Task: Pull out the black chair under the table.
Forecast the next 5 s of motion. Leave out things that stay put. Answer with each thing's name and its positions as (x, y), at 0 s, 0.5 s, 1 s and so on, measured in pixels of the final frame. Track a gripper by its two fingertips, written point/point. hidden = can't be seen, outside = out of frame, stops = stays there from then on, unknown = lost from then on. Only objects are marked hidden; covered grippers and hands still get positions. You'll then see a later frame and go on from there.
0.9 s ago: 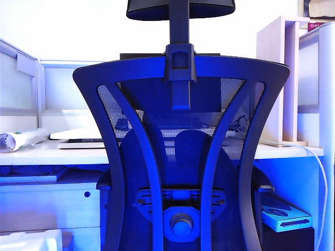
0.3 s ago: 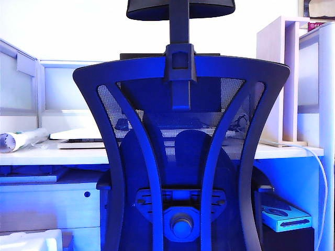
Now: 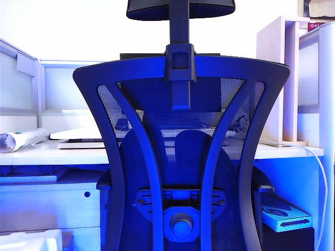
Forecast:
black mesh office chair: (181, 134) (181, 134) (181, 134) (181, 134) (181, 134) (181, 134) (181, 134) (186, 136) (193, 138) (201, 140) (201, 141)
robot's right gripper: outside outside outside outside outside/(208, 17) outside/(183, 23) (163, 3)/(172, 11) outside/(177, 1) outside outside outside

